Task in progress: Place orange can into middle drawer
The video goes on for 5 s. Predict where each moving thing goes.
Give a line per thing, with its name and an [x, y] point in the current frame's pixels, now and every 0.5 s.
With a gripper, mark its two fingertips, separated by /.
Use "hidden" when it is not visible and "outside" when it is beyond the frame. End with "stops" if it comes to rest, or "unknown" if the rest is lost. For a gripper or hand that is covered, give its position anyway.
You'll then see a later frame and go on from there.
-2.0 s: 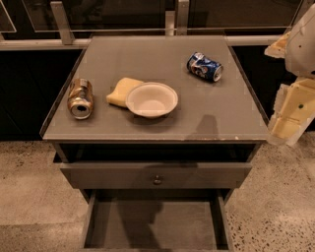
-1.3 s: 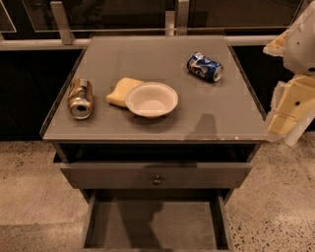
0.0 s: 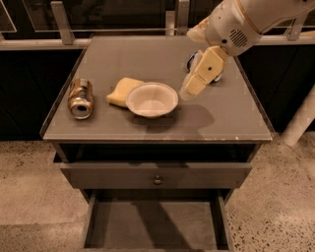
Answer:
robot gripper: [183, 97]/[188, 34] [158, 100]/[166, 40] [125, 103]/[132, 45] [107, 106]/[115, 45] [108, 107]/[118, 46] [99, 119]/[119, 55] [91, 125]/[121, 60] [91, 122]/[124, 58] [83, 120]/[118, 60] [74, 120]/[109, 63] [68, 121]/[107, 65]

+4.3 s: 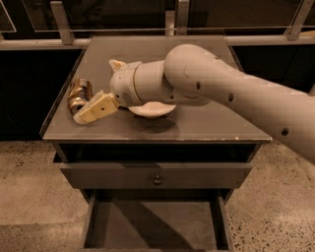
orange can: [80, 98] [80, 98] [80, 98] [80, 98] [80, 98] [80, 98] [80, 97] [76, 95] [75, 92] [77, 89] [78, 87]
robot gripper: [76, 120]/[110, 62] [70, 121]/[107, 64] [64, 122]/[105, 66] [60, 123]/[102, 69] [58, 125]/[99, 72] [57, 126]/[96, 76] [62, 121]/[93, 83] [64, 115]/[87, 87] [67, 109]/[86, 88] [69, 106]/[88, 85] [71, 103]/[90, 83]

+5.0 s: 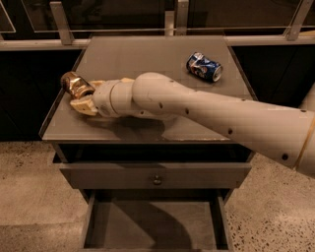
orange can: [78, 87] [83, 90] [87, 93] [94, 101] [107, 117] [107, 119] [106, 127] [136, 158] [152, 172] [163, 180] [178, 192]
robot gripper: [71, 103]/[90, 83] [78, 105]/[95, 84] [85, 107]/[99, 85] [94, 114]/[108, 89] [108, 131]/[124, 102] [108, 135]/[124, 105] [104, 145]/[122, 113] [135, 181]/[149, 146] [151, 196]/[164, 161] [161, 203]/[175, 170] [174, 215]/[191, 186]

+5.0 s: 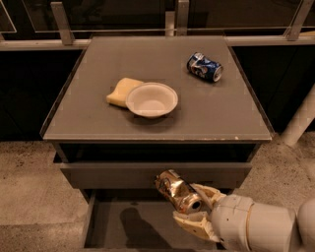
orange can: [178, 192] [180, 196] [182, 199] [183, 207] [181, 224] [174, 230] [171, 231] [172, 229] [172, 226] stops
robot gripper: [174, 215]/[191, 186] [174, 218]/[192, 190] [174, 220]/[194, 194] [174, 227]/[195, 204] [173, 241]/[194, 223] [167, 245]/[186, 231] [164, 244]/[183, 233] [166, 240]/[184, 231] [166, 236]/[184, 227] stops

